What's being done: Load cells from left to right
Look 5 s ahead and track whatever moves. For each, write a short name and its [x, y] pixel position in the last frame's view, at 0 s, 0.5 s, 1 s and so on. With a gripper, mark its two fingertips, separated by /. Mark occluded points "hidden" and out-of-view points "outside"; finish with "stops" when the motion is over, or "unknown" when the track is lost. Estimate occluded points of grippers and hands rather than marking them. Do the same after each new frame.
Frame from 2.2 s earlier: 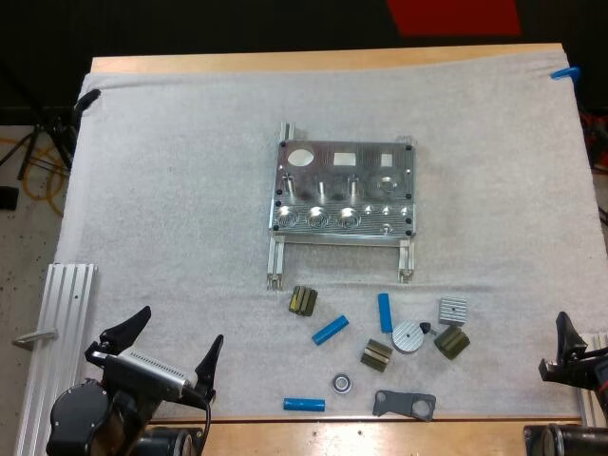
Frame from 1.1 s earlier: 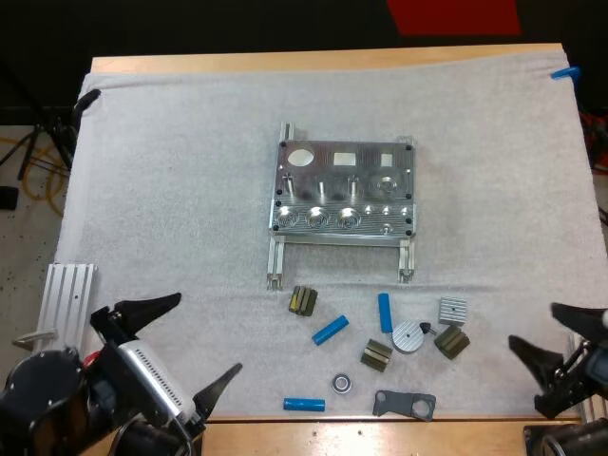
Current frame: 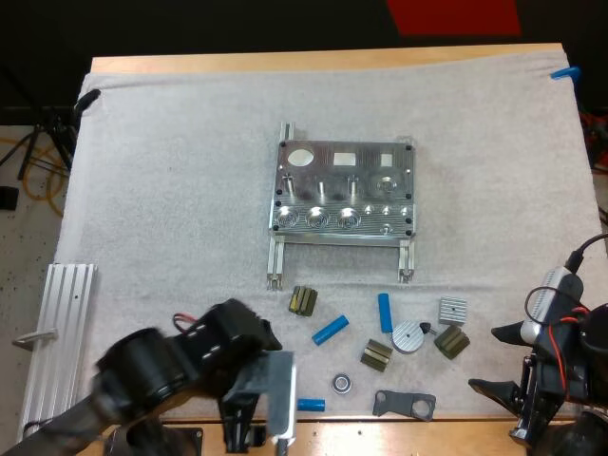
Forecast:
blue cylindrical battery cell: [304, 405] [304, 405] [304, 405] [304, 405] [308, 392] [313, 380] hidden [304, 345] stops
robot's left gripper: [279, 347]/[286, 423] [295, 358]/[304, 418] [296, 351]/[307, 408] [305, 353]/[313, 406] [304, 361]/[309, 393] [306, 370]/[308, 383] [304, 350]/[308, 365] [288, 339]/[294, 355] [290, 338]/[296, 354] [290, 337]/[296, 353] [294, 334]/[300, 350]
robot's right gripper: [474, 384]/[486, 330] [476, 378]/[490, 325] [478, 373]/[494, 321] [478, 373]/[494, 321] [478, 370]/[495, 318] [478, 370]/[495, 318] [478, 350]/[509, 309] [387, 340]/[409, 307] [324, 346]/[338, 315] [295, 348]/[304, 325] [295, 344]/[299, 333]

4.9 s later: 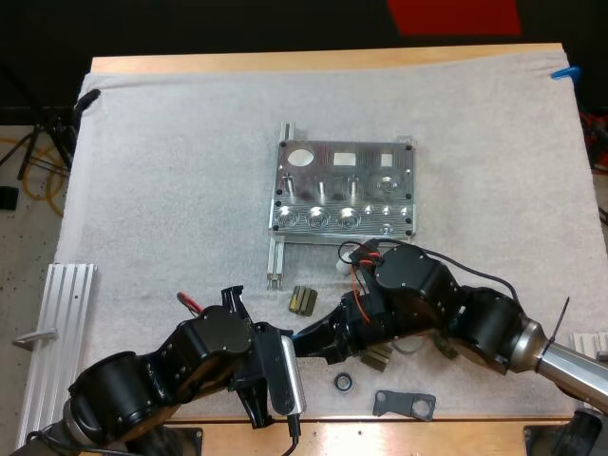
blue cylindrical battery cell: [305, 341] [305, 340] [340, 288] [377, 233] hidden hidden hidden hidden hidden hidden hidden
robot's left gripper: [294, 334]/[300, 350] [282, 327]/[295, 362] [211, 317]/[244, 357] [176, 299]/[220, 327] [185, 296]/[228, 324] [188, 299]/[231, 328] stops
robot's right gripper: [295, 344]/[299, 333] [295, 344]/[299, 334] [333, 302]/[340, 290] [364, 227]/[374, 217] [364, 200]/[374, 191] [371, 192]/[380, 183] [370, 193]/[379, 183] [365, 200]/[373, 190] stops

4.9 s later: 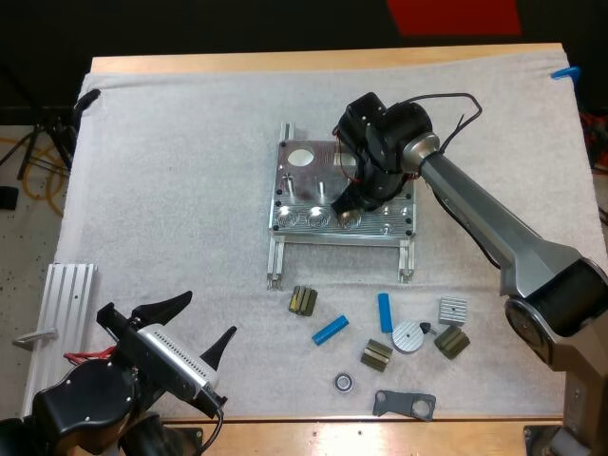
robot's left gripper: [190, 300]/[232, 329] [190, 300]/[232, 329] [190, 300]/[232, 329] [190, 300]/[232, 329] [190, 300]/[232, 329] [226, 291]/[263, 327] [302, 285]/[333, 322] [334, 310]/[359, 343] [330, 328]/[354, 358] [336, 341]/[344, 351] [312, 309]/[320, 322]
robot's right gripper: [366, 202]/[374, 193] [367, 207]/[375, 198] [364, 209]/[373, 199] [357, 210]/[374, 191] [355, 202]/[377, 176] [380, 175]/[408, 143] [450, 267]/[483, 235] [486, 330]/[521, 302] [485, 335]/[520, 308] [483, 332]/[518, 304] [454, 302]/[487, 274]

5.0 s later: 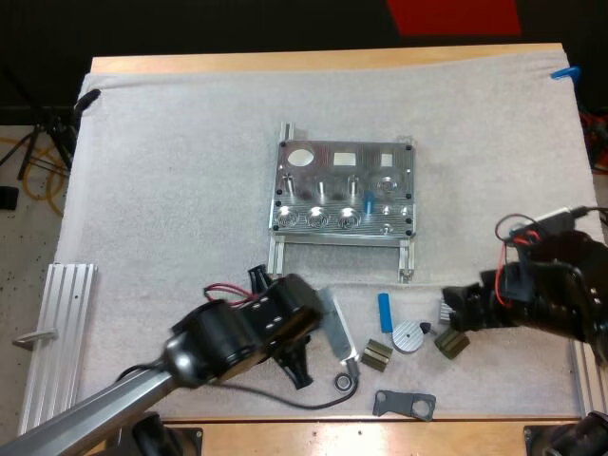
blue cylindrical battery cell: hidden [302, 318] [302, 318] hidden [300, 285] [370, 202] hidden hidden hidden hidden hidden
robot's left gripper: [308, 308]/[317, 322] [291, 314]/[299, 329] [292, 316]/[300, 331] [292, 316]/[300, 331] [279, 298]/[302, 340] [205, 301]/[245, 339] [190, 297]/[234, 330] stops
robot's right gripper: [447, 298]/[479, 271] [368, 299]/[382, 271] [308, 328]/[316, 300] [301, 321]/[305, 310] [302, 307]/[306, 296] [364, 209]/[375, 199] [375, 187]/[385, 178] [384, 195]/[393, 186] [385, 202]/[395, 193] stops

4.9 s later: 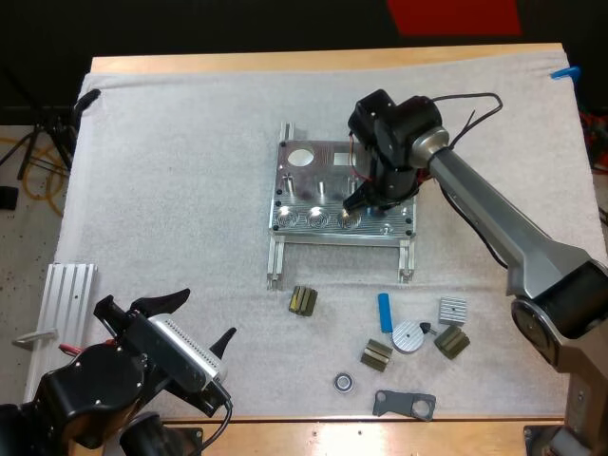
robot's left gripper: [190, 298]/[234, 329] [190, 298]/[234, 329] [190, 298]/[234, 329] [194, 291]/[237, 326] [242, 257]/[286, 294] [358, 260]/[390, 299] [385, 280]/[417, 310] [385, 293]/[419, 314] [378, 301]/[412, 322] [374, 313]/[391, 325] [378, 288]/[386, 300]
robot's right gripper: [384, 204]/[393, 195] [383, 205]/[392, 196] [372, 218]/[401, 191] [381, 182]/[414, 149] [424, 184]/[467, 145] [489, 268]/[537, 233] [502, 346]/[543, 310] [501, 347]/[541, 311] [501, 347]/[541, 311] [501, 347]/[541, 311] [496, 322]/[540, 290]

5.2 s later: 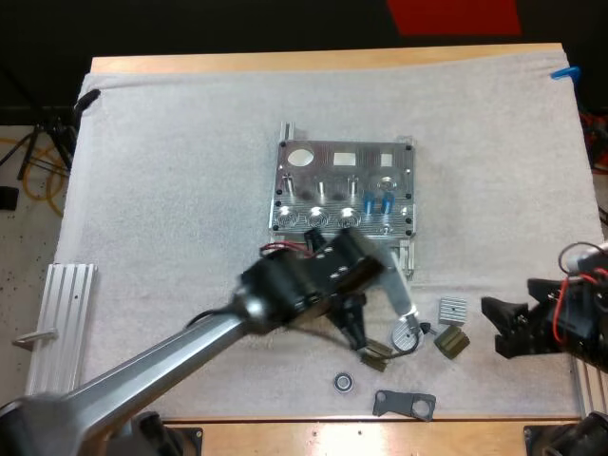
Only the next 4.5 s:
blue cylindrical battery cell: hidden [325, 299] hidden hidden hidden [331, 263] [360, 220] hidden hidden hidden
robot's left gripper: [365, 276]/[374, 289] [311, 294]/[319, 310] [310, 301]/[317, 317] [314, 306]/[321, 322] [296, 277]/[317, 323] [216, 283]/[268, 347] [195, 310]/[253, 358] [202, 297]/[262, 344] stops
robot's right gripper: [484, 309]/[525, 278] [408, 303]/[430, 267] [348, 310]/[357, 277] [319, 310]/[324, 288] [320, 303]/[322, 292] [336, 257]/[344, 246] [371, 203]/[383, 194] [398, 192]/[410, 184] [404, 198]/[415, 190] [402, 198]/[412, 189]

